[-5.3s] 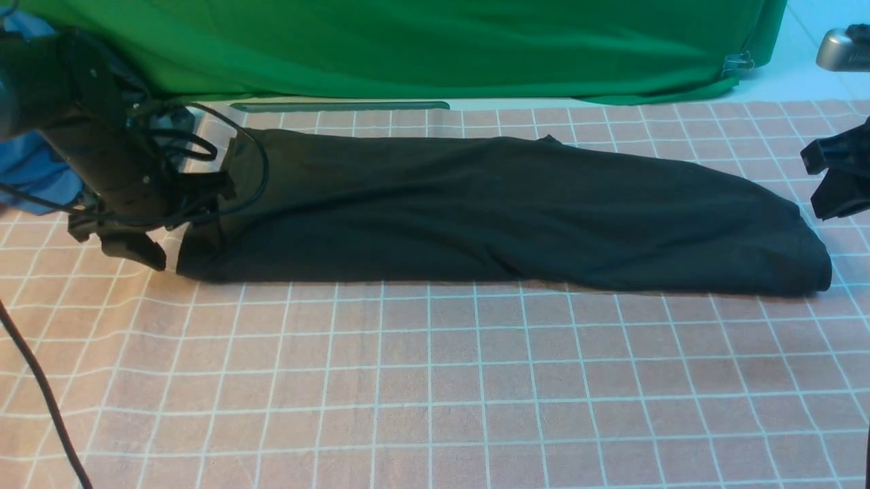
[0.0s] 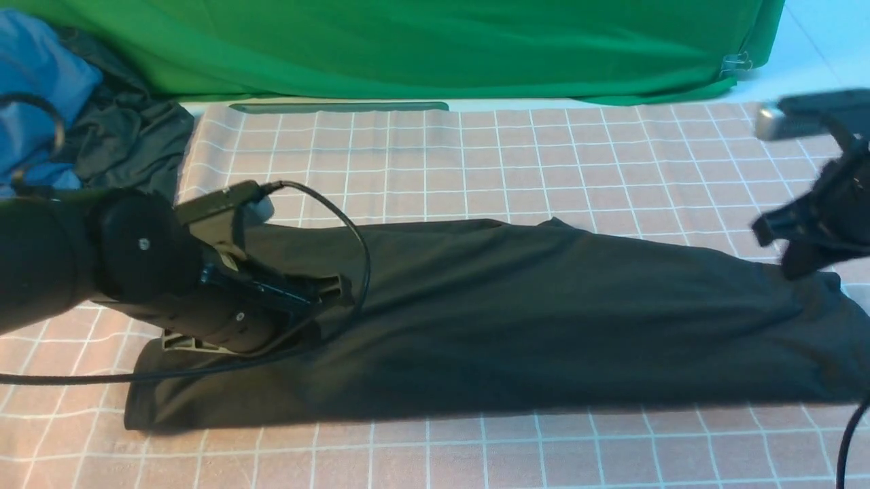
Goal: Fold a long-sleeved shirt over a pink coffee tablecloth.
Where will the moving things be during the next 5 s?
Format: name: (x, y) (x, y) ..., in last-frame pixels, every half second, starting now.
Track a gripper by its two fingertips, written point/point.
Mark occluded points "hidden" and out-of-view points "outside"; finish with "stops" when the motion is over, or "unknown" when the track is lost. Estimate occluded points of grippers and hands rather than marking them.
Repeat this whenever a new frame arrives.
black long-sleeved shirt: (489, 326) (486, 328) (483, 329) (480, 331) (478, 331) (478, 331) (506, 331) (572, 323) (525, 303) (463, 315) (456, 320)
robot's left gripper: (312, 339)/(313, 338) (240, 367)/(242, 366) (210, 355)/(211, 354) (174, 418)/(176, 417) (167, 378)/(168, 377) (141, 356)/(143, 356) (124, 355)/(126, 355) (131, 333)/(133, 332) (136, 317)/(138, 316) (150, 314)/(152, 313) (152, 311)/(153, 311)
robot's right gripper: (782, 263)/(787, 263) (652, 300)/(656, 299) (675, 329)/(679, 327) (720, 393)/(726, 390) (810, 352)/(848, 349) (793, 343)/(863, 344) (839, 345)/(851, 345) outside (657, 81)/(669, 81) (403, 165)/(415, 164) (317, 258)/(330, 257)

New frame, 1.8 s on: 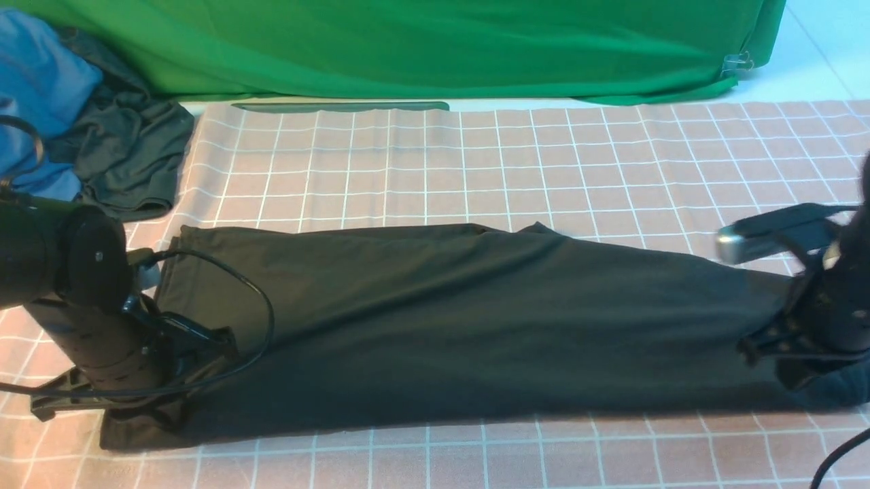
black long-sleeved shirt: (478, 331) (478, 331) (478, 331) (561, 331) (554, 305) (481, 311) (459, 318) (452, 323) (445, 328) stops
robot's left gripper: (170, 414)/(172, 414) (181, 341)/(183, 340) (122, 350)/(124, 350) (129, 355)/(130, 354) (134, 318)/(136, 317) (140, 315)/(141, 314) (152, 313)/(153, 312) (152, 311)/(153, 310) (188, 321)/(190, 320) (364, 304)/(366, 304) (432, 324)/(433, 323)
robot's right gripper: (781, 376)/(791, 374) (802, 334)/outside (805, 345)/(825, 345) outside (812, 124)/(826, 124) (495, 110)/(507, 110) (347, 224)/(359, 222) (281, 266)/(318, 262) (429, 182)/(437, 175) (600, 215)/(603, 213) (653, 256)/(657, 254)

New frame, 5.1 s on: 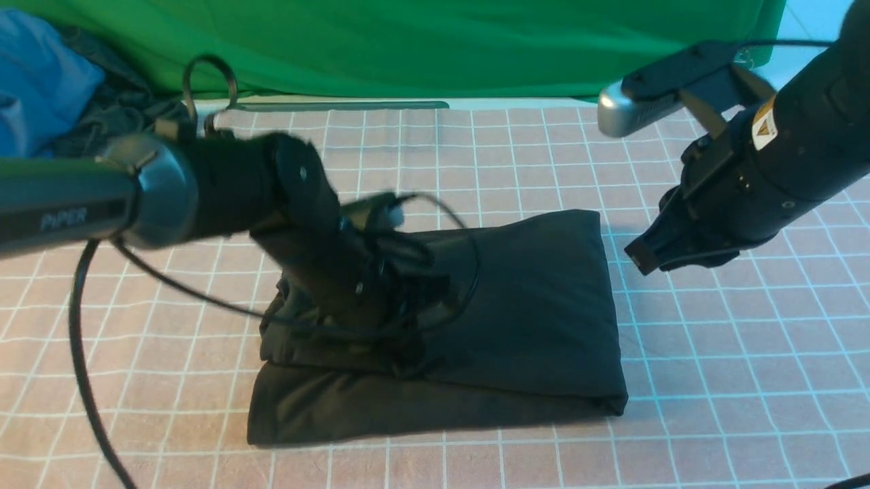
robot's left gripper: (420, 360)/(421, 360) (373, 347)/(375, 347) (332, 346)/(333, 346) (315, 349)/(317, 349) (240, 241)/(241, 241) outside outside outside outside outside (16, 420)/(18, 419)
robot's right gripper: (655, 246)/(658, 244) (640, 241)/(644, 239) (586, 288)/(589, 286) (588, 375)/(591, 373) (634, 366)/(638, 364) outside outside outside outside outside outside

